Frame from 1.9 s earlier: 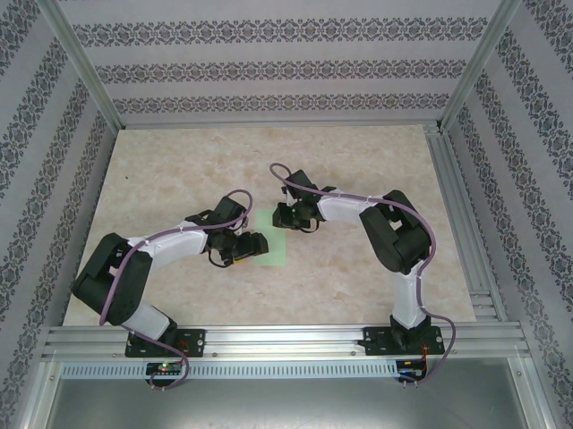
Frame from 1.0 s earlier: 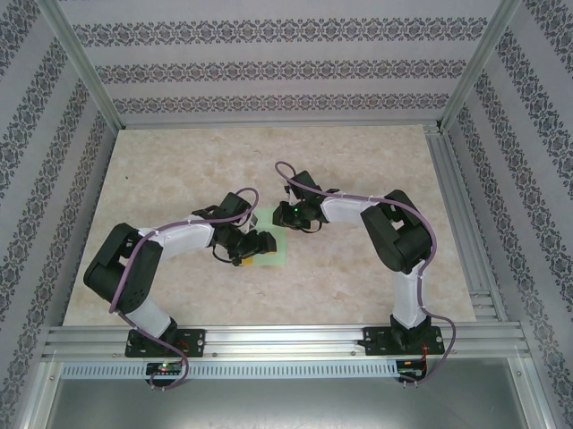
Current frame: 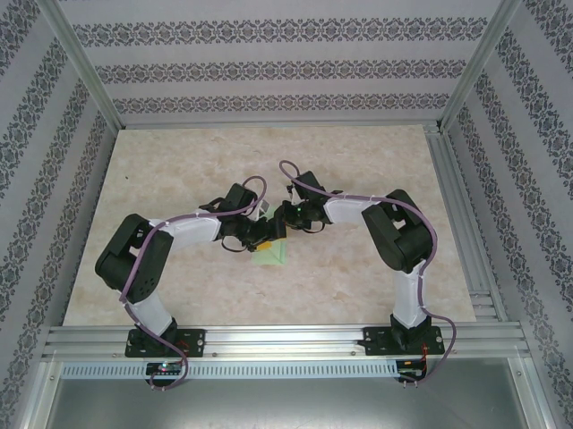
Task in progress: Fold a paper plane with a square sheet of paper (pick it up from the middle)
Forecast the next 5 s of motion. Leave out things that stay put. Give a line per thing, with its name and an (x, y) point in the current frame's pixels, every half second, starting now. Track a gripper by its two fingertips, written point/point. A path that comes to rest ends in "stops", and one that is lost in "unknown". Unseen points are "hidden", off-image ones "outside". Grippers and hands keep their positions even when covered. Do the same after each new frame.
robot's left gripper: (271, 245)/(286, 238) (272, 241)/(278, 239) (272, 242)/(275, 240) (273, 241)/(274, 241) (272, 242)/(275, 240) (273, 244)/(277, 242) (273, 246)/(278, 244) (274, 244)/(280, 241) (276, 242)/(281, 240) (273, 246)/(277, 244) (272, 247)/(275, 246)
robot's right gripper: (276, 222)/(280, 224) (281, 218)/(287, 220) (278, 231)/(286, 233) (278, 237)/(282, 238) stops

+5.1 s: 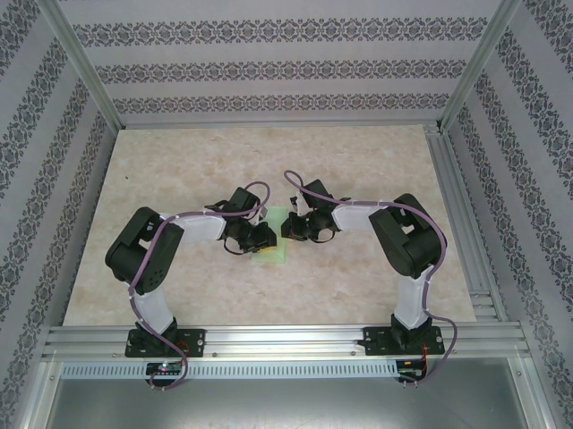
robot's left gripper: (271, 248)/(275, 246) (271, 248)/(274, 247) (271, 248)/(274, 247) (271, 246)/(275, 245) (268, 240)/(271, 239) (263, 241)/(265, 240) stops
robot's right gripper: (281, 236)/(283, 236) (282, 230)/(286, 232) (281, 234)/(284, 235) (281, 239)/(283, 239) (281, 239)/(283, 239) (279, 236)/(281, 237) (276, 250)/(278, 251) (277, 259)/(279, 259) stops

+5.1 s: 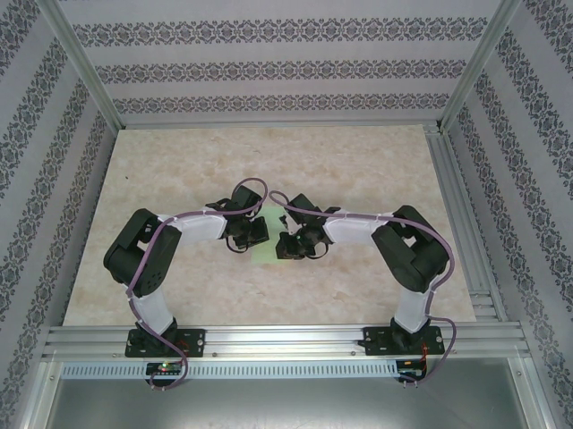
robot's left gripper: (263, 241)/(265, 240) (263, 241)/(265, 240) (263, 241)/(265, 240) (263, 241)/(265, 240) (264, 241)/(267, 240) (269, 249)/(271, 248) (267, 247)/(269, 246) (258, 232)/(260, 231) (247, 221)/(249, 220) (262, 238)/(264, 237) (264, 239)/(265, 238)
robot's right gripper: (278, 258)/(281, 258) (271, 250)/(274, 250) (282, 262)/(285, 263) (278, 256)/(281, 256) (276, 260)/(279, 260) (277, 260)/(279, 260) (277, 261)/(280, 261) (278, 261)/(280, 261) (277, 261)/(279, 261) (269, 246)/(272, 246) (272, 255)/(275, 255)

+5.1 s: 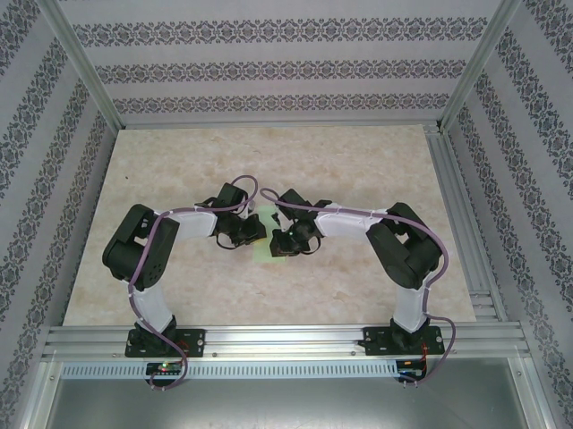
light green paper sheet: (269, 235) (270, 235) (271, 235) (271, 235) (272, 235) (272, 235) (268, 225) (263, 216) (239, 206) (203, 197) (212, 198)
robot's left gripper: (264, 239)/(265, 238) (264, 239)/(266, 238) (265, 239)/(268, 238) (258, 235)/(267, 230) (258, 242)/(269, 236) (264, 238)/(271, 234) (268, 236)/(272, 234) (267, 232)/(268, 232) (238, 202)/(238, 202) (206, 190)/(207, 190) (218, 199)/(219, 199)
robot's right gripper: (274, 256)/(276, 256) (280, 263)/(282, 263) (286, 259)/(289, 259) (277, 232)/(280, 232) (281, 233)/(284, 233) (282, 233)/(285, 234) (283, 232)/(286, 233) (289, 205)/(309, 209) (312, 188)/(341, 193) (335, 181)/(363, 191) (338, 184)/(365, 196)

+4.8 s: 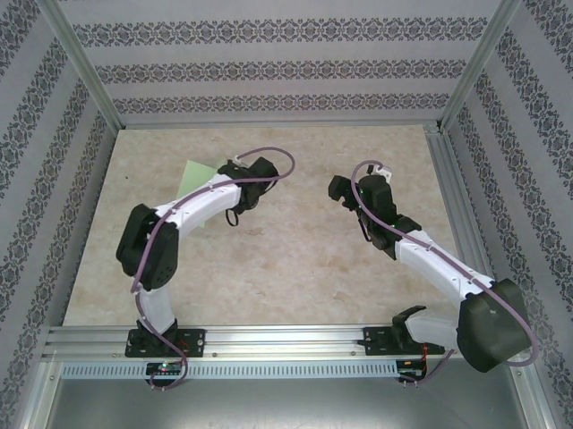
light green paper sheet: (199, 193) (231, 206) (254, 214) (253, 217) (258, 216) (261, 215) (266, 212) (263, 214) (263, 214) (267, 217) (270, 221)
robot's left gripper: (213, 195)/(214, 195) (241, 206)/(243, 207) (257, 217)/(270, 224) (268, 211)/(290, 216) (226, 223)/(253, 218) (236, 234)/(256, 228) (254, 240)/(268, 235) (247, 230)/(260, 226) (246, 229)/(259, 226) (245, 228)/(257, 224) (261, 228)/(270, 225)
robot's right gripper: (337, 181)/(364, 193) (342, 188)/(369, 201) (353, 197)/(378, 213) (343, 205)/(368, 220) (280, 213)/(302, 224) (271, 211)/(292, 222) (272, 212)/(291, 223) (278, 227)/(292, 234) (276, 227)/(285, 232) (278, 227)/(278, 227) (290, 235)/(290, 235)

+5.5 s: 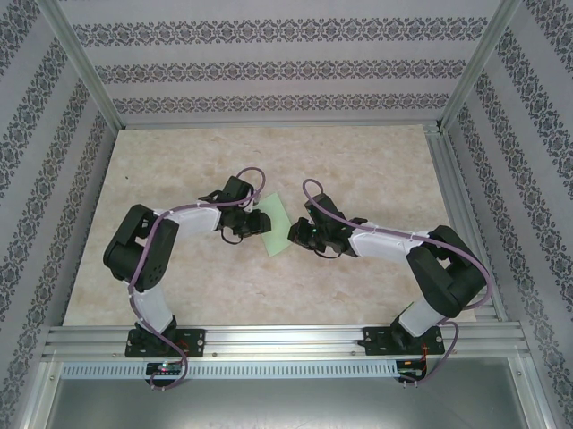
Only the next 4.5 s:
robot's left gripper: (262, 231)/(269, 229) (264, 228)/(271, 226) (253, 216)/(260, 214) (255, 215)/(262, 213) (257, 221)/(263, 219) stops
robot's right gripper: (290, 237)/(292, 239) (283, 232)/(283, 232) (281, 233)/(281, 233) (285, 237)/(285, 237) (281, 237)/(281, 237) (265, 228)/(266, 229) (263, 229)/(263, 230) stops

